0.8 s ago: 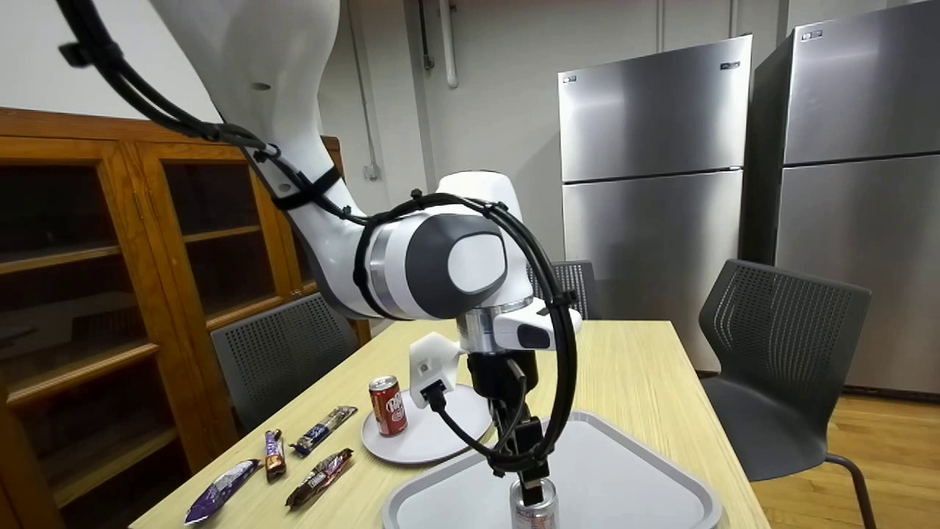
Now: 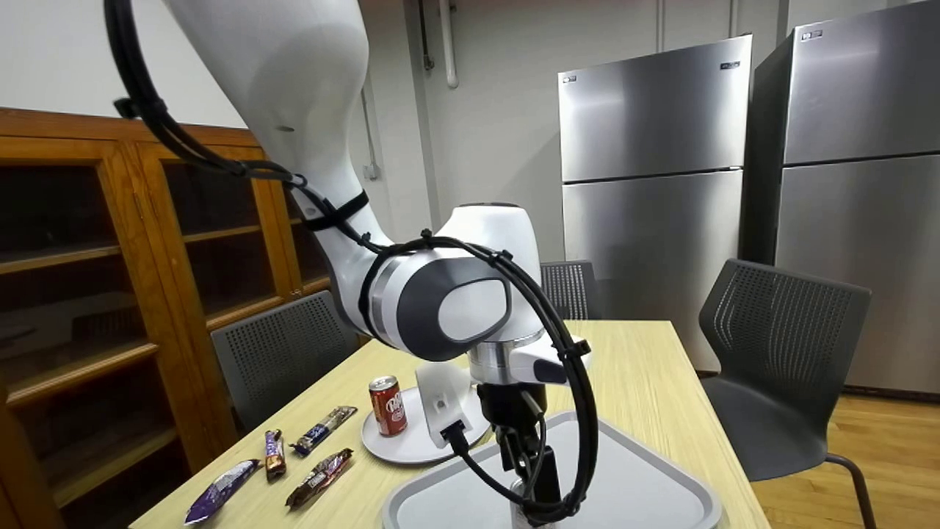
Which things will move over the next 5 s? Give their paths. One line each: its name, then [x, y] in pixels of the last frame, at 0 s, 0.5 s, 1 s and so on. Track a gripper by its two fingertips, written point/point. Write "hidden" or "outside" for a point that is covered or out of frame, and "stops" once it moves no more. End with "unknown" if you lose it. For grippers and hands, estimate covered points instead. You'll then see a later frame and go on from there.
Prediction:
silver soda can: [536, 526] [536, 526] [536, 526] [531, 523] [521, 506] [510, 489] [482, 466] [478, 434] [477, 423] [467, 414] [455, 408]
gripper: [542, 521]/[511, 472] [544, 525]/[510, 475] [542, 524]/[512, 481] [540, 522]/[516, 489] [545, 517]/[518, 487] [521, 487]/[495, 462] [490, 461]/[467, 439] [487, 430]/[463, 413] [489, 416]/[463, 402] [480, 406]/[454, 395] [462, 399]/[437, 390]

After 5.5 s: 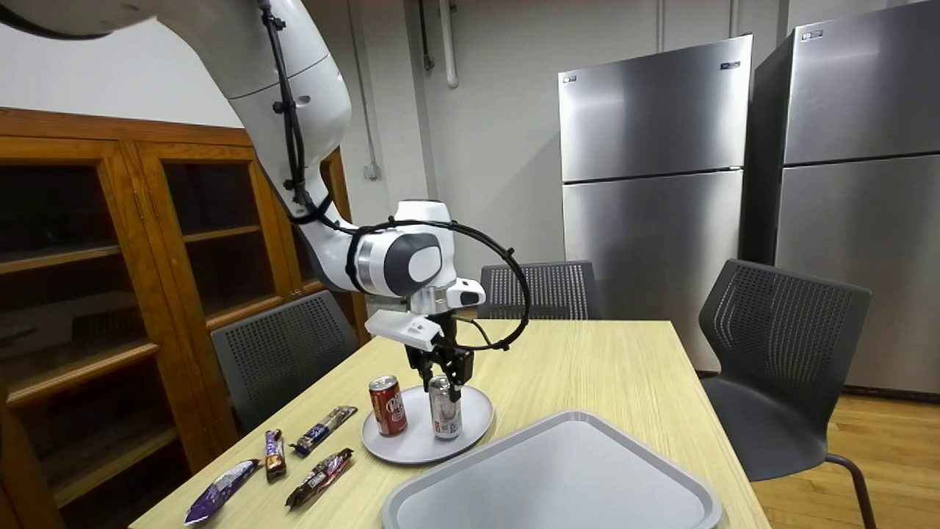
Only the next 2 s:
gripper: [456, 399]/[431, 391] [463, 399]/[432, 390] [470, 383]/[430, 375] [479, 364]/[437, 358] [472, 364]/[428, 359]

